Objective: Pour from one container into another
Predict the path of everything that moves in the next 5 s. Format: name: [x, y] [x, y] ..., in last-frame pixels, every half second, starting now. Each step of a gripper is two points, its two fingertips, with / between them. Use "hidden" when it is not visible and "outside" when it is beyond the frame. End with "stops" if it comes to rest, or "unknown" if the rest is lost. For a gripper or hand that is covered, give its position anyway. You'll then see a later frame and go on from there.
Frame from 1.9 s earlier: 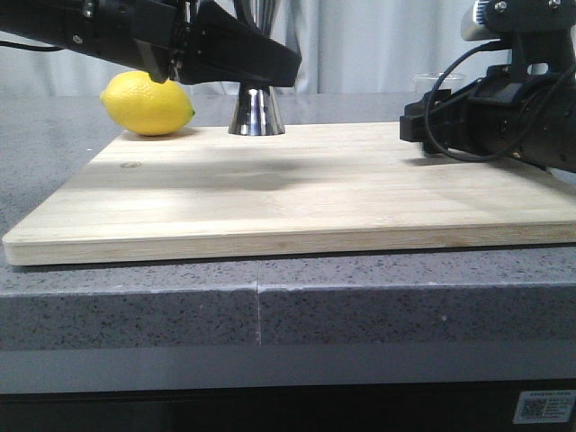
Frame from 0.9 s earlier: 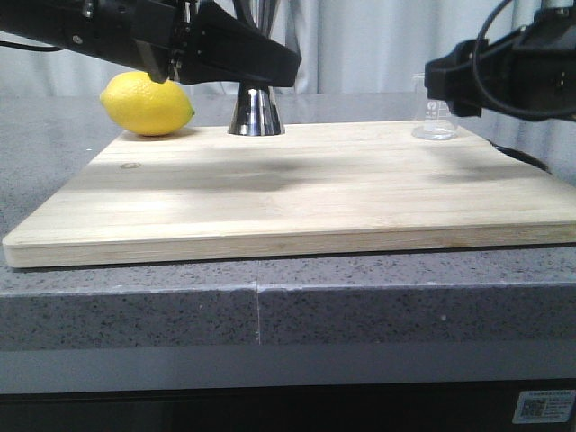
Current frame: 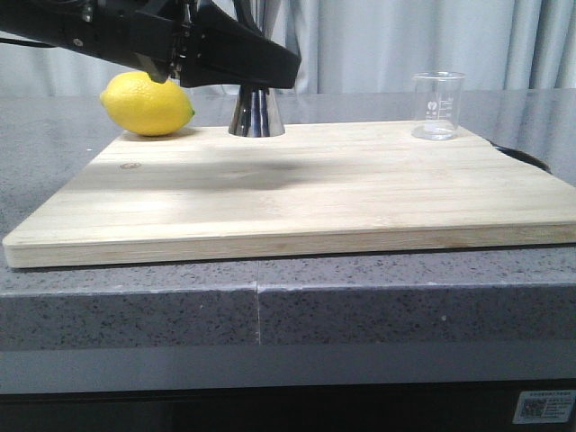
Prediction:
steel double-cone jigger: [256, 62] [239, 59] [224, 67] [225, 76] [224, 78] [225, 95] stops
robot's left gripper: [295, 71]/[297, 73] [274, 72]/[275, 75] [259, 81]/[260, 84] [260, 92]/[262, 95] [258, 96]/[260, 99] [259, 113]/[261, 116] stops

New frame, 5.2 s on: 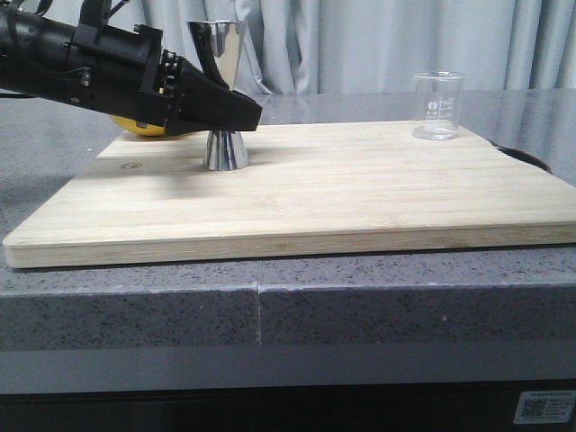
robot's left gripper: [257, 114]/[260, 118] [255, 112]/[263, 120] [254, 116]/[263, 123] [235, 110]/[242, 116] [191, 94]/[192, 98] outside outside stops

